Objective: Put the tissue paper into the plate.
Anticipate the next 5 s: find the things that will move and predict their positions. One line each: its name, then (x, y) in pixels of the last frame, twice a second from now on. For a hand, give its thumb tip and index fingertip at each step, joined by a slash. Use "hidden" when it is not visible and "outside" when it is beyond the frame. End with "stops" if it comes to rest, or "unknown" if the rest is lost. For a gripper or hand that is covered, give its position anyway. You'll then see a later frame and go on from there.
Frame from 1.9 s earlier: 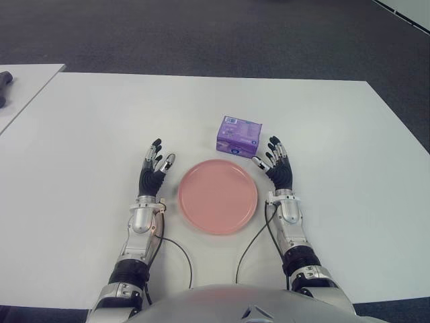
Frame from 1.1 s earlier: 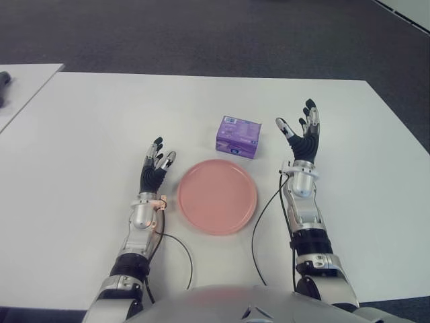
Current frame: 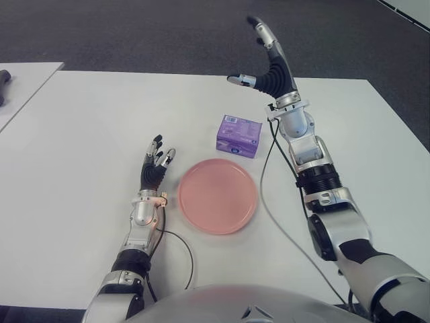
right robot hand: (228, 79)/(249, 18) (214, 104)/(217, 54) (213, 123)/(213, 85) (226, 128)/(229, 95) (232, 125)/(237, 95) (236, 125)/(243, 96) (234, 130)/(239, 102) (228, 139)/(232, 111) (224, 147)/(226, 118) (222, 153)/(223, 123) (222, 156)/(222, 124)

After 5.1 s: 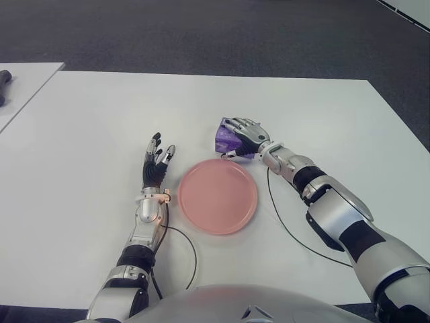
purple tissue pack: (237, 139) (238, 139) (242, 139) (246, 138) (251, 138) (251, 138) (252, 138) (252, 138) (254, 139) (256, 141) (255, 143)
right robot hand: (222, 156)/(222, 124) (222, 157)/(223, 126) (226, 156)/(228, 124) (230, 155)/(233, 123) (234, 153)/(238, 121) (235, 153)/(239, 122) (237, 155)/(239, 123) (239, 156)/(240, 123) (240, 157)/(242, 123) (240, 157)/(243, 125) (238, 155)/(243, 128)

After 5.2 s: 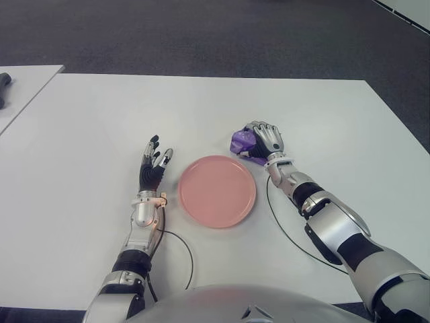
purple tissue pack: (255, 144) (255, 145) (255, 146) (255, 145) (253, 141) (247, 131) (240, 122) (230, 144) (222, 172) (219, 180) (220, 181)
right robot hand: (238, 155)/(243, 129) (237, 155)/(243, 130) (237, 155)/(243, 131) (237, 154)/(244, 130) (234, 149)/(243, 123) (227, 140)/(237, 109) (220, 130)/(231, 95) (213, 157)/(216, 121) (208, 188)/(203, 155) (205, 196)/(199, 164) (207, 197)/(195, 161)

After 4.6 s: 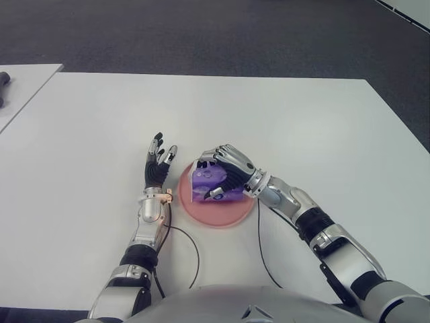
right robot hand: (205, 197)/(198, 165) (207, 197)/(194, 160) (209, 197)/(190, 155) (214, 199)/(193, 157) (216, 199)/(195, 157) (223, 172)/(212, 128) (236, 145)/(239, 103) (256, 123)/(272, 89) (259, 123)/(276, 88) stops

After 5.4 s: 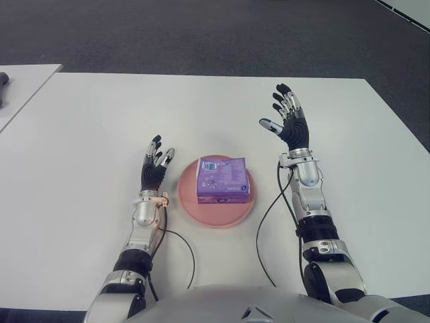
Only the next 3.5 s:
right robot hand: (260, 121)/(278, 87) (259, 121)/(277, 87) (259, 121)/(277, 87) (259, 131)/(277, 104) (258, 142)/(276, 122) (258, 149)/(277, 133) (261, 152)/(280, 134) (263, 154)/(282, 135)

